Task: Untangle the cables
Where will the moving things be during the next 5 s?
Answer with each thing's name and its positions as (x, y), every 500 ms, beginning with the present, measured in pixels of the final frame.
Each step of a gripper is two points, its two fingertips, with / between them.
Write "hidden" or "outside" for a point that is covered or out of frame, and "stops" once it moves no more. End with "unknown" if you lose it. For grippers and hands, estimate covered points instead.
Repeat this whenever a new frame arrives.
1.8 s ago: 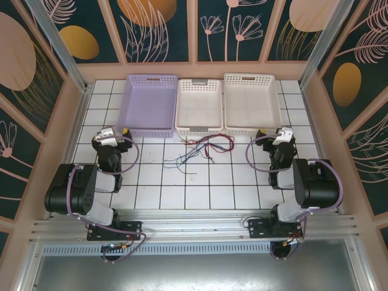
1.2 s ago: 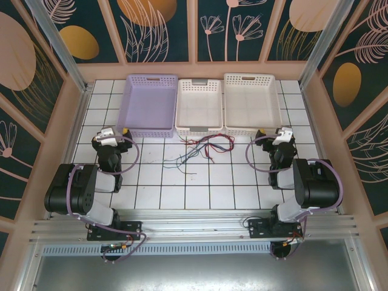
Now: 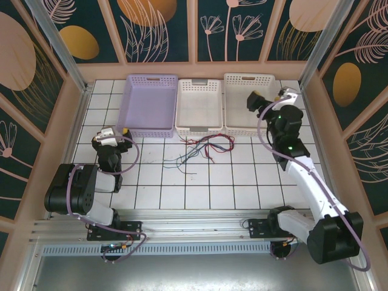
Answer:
tangled red, blue and black cables: (202, 149) (202, 149) (202, 149) (202, 149) (204, 150) (204, 151) (202, 152) (200, 154) (196, 155) (191, 156) (185, 157)
robot's left gripper: (102, 134)/(123, 129) (102, 134)/(123, 129) (102, 134)/(123, 129) (102, 134)/(123, 129) (102, 134)/(123, 129) (99, 132)/(121, 127) (96, 131)/(118, 125) (91, 125)/(111, 115) (119, 130)/(133, 123) (138, 135)/(150, 129) (156, 135)/(166, 130)
robot's right gripper: (255, 93)/(275, 99) (241, 113)/(258, 121) (224, 141)/(244, 146) (230, 150)/(247, 153) (231, 144)/(242, 146) (229, 140)/(238, 142) (229, 142)/(235, 143) (232, 143)/(233, 144) (225, 145)/(226, 146) (216, 139)/(217, 139) (207, 138)/(207, 137)

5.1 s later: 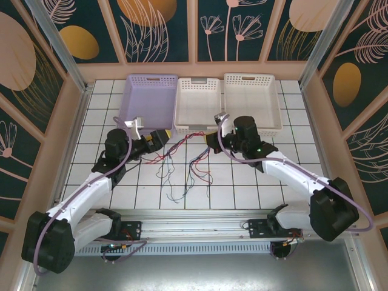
tangled red, blue and black cables: (184, 158) (184, 155) (185, 155) (185, 155) (181, 152) (184, 151) (186, 150) (190, 144) (191, 150) (192, 159) (192, 162)
robot's left gripper: (159, 136)/(170, 133) (169, 140)/(178, 139) (177, 144)/(182, 144) (181, 146)/(181, 146) (175, 144)/(176, 144) (181, 144)/(181, 144) (182, 145)/(182, 145) (182, 152)/(182, 152) (183, 152)/(184, 152) (187, 156)/(187, 156) (190, 160)/(190, 160)
robot's right gripper: (205, 137)/(206, 136) (200, 133)/(201, 132) (197, 130)/(198, 130) (196, 128)/(197, 128) (193, 131)/(200, 127) (185, 146)/(197, 139) (191, 137)/(200, 135) (219, 128)/(228, 127) (208, 134)/(220, 131) (193, 147)/(200, 144) (190, 144)/(196, 144)

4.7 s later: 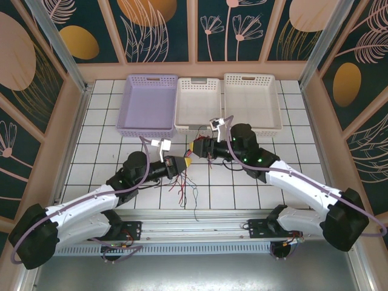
tangled red, blue and black cables: (192, 162) (192, 162) (193, 162) (195, 163) (195, 164) (195, 164) (194, 165) (193, 166) (191, 168) (191, 169) (193, 171)
robot's right gripper: (190, 145)/(197, 144) (191, 143)/(194, 143) (197, 144)/(197, 144) (198, 146)/(198, 146) (194, 152)/(194, 152) (194, 152)/(194, 152) (194, 153)/(194, 153) (193, 154)/(193, 154) (192, 158)/(194, 155) (190, 161)/(193, 158) (190, 159)/(190, 158)

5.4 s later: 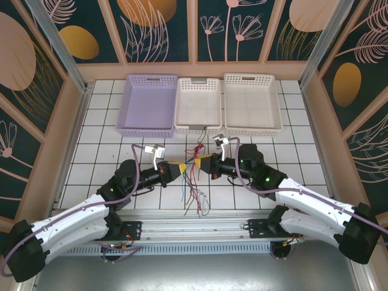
tangled red, blue and black cables: (195, 173) (192, 166) (190, 160) (190, 161) (190, 164) (188, 165) (185, 162) (189, 159) (192, 156) (193, 152) (198, 155)
robot's left gripper: (184, 165)/(184, 165) (182, 164)/(182, 164) (177, 158)/(177, 158) (170, 163)/(170, 163) (186, 164)/(186, 164) (184, 154)/(184, 154) (186, 147)/(186, 147) (190, 146)/(190, 146) (186, 139)/(186, 139) (186, 135)/(186, 135) (190, 139)/(190, 139)
robot's right gripper: (197, 160)/(197, 160) (214, 153)/(214, 153) (235, 145)/(235, 145) (253, 138)/(253, 138) (221, 149)/(227, 149) (212, 156)/(219, 155) (206, 161)/(214, 157) (220, 148)/(229, 143) (219, 163)/(224, 154) (203, 167)/(211, 161) (196, 151)/(206, 146)

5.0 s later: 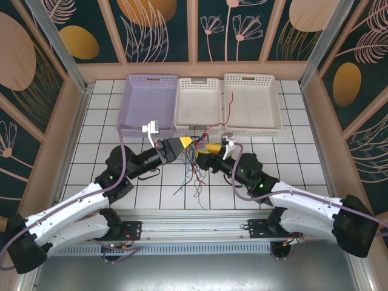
tangled red, blue and black cables: (198, 155) (201, 155) (203, 157) (217, 163) (218, 168) (216, 166) (211, 164) stops
robot's left gripper: (190, 139)/(190, 139) (194, 142)/(194, 142) (192, 142)/(192, 142) (184, 149)/(191, 152) (194, 162)/(201, 164) (200, 164)/(200, 164) (195, 160)/(195, 160) (195, 161)/(195, 161) (190, 160)/(191, 161) (193, 162)/(193, 162) (195, 162)/(195, 162)
robot's right gripper: (196, 151)/(206, 146) (196, 144)/(201, 141) (204, 140)/(204, 140) (213, 141)/(213, 141) (205, 150)/(205, 150) (201, 151)/(201, 151) (200, 154)/(202, 151) (196, 158)/(197, 158) (201, 154)/(201, 154) (197, 155)/(201, 151) (195, 154)/(199, 151)

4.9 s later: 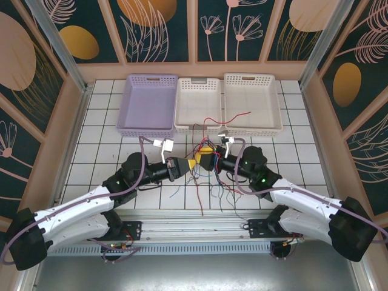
tangled red, blue and black cables: (210, 163) (206, 165) (205, 163) (207, 158) (206, 159) (206, 158) (207, 159) (210, 161) (215, 164) (217, 165) (218, 167)
robot's left gripper: (194, 162)/(195, 162) (190, 161)/(190, 161) (176, 159)/(176, 159) (159, 152)/(160, 152) (144, 148)/(145, 148) (161, 148)/(162, 148) (178, 153)/(179, 153) (182, 156)/(182, 156) (184, 160)/(184, 160) (185, 164)/(185, 164) (187, 166)/(187, 167)
robot's right gripper: (196, 154)/(200, 150) (203, 149)/(204, 149) (229, 145)/(229, 145) (241, 144)/(241, 144) (239, 146)/(239, 146) (237, 146)/(245, 148) (207, 153)/(215, 151) (206, 147)/(215, 146) (215, 142)/(221, 145) (212, 148)/(217, 153) (208, 150)/(212, 154)

